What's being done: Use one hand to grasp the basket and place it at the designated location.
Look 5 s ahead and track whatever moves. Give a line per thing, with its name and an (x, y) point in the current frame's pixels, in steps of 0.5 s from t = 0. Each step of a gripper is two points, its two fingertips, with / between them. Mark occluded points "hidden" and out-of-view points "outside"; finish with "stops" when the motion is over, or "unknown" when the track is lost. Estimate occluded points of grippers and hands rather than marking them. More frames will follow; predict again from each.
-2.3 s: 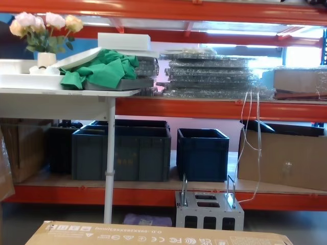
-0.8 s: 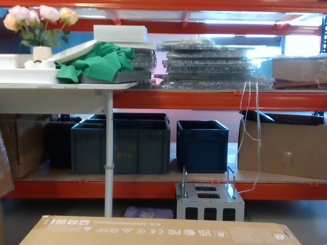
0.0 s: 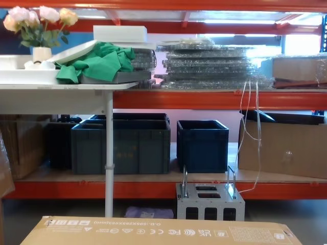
clear plastic basket with brown handle: hidden hidden hidden hidden hidden hidden (320, 129) (316, 164) (304, 185) (294, 195) (282, 203)

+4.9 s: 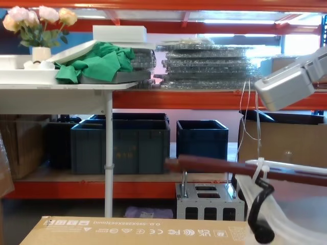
clear plastic basket with brown handle: (284, 202) (273, 207) (250, 214) (230, 223) (232, 228) (234, 234) (236, 237) (238, 235) (241, 234) (243, 234) (245, 234)
black robot gripper: outside outside (313, 240)/(321, 243) (294, 244)/(305, 244) (296, 244)/(307, 244) (297, 244)/(310, 244) (300, 244)/(313, 244) (302, 244)/(318, 244) (299, 244)/(322, 244) (295, 243)/(323, 244) (296, 230)/(323, 236)

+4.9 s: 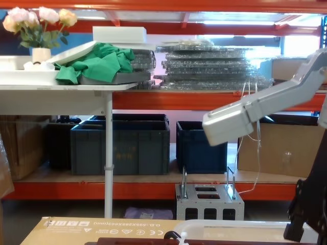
black robot gripper: (292, 239)/(322, 244) (309, 196)/(325, 203) (318, 173)/(326, 180) (315, 183)/(326, 190) (307, 205)/(326, 213) (300, 225)/(326, 233) (296, 238)/(326, 243) (296, 244)/(324, 244) (299, 244)/(321, 244) (306, 244)/(320, 244) (316, 244)/(324, 244)

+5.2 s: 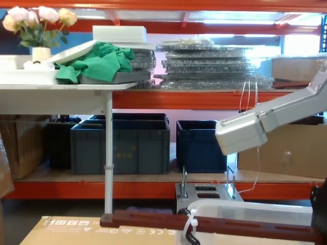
clear plastic basket with brown handle: (245, 226) (256, 212) (275, 197) (295, 186) (311, 171) (323, 153) hidden hidden hidden hidden hidden
black robot gripper: (320, 244)/(326, 244) (321, 229)/(326, 231) outside outside outside outside outside outside outside outside outside

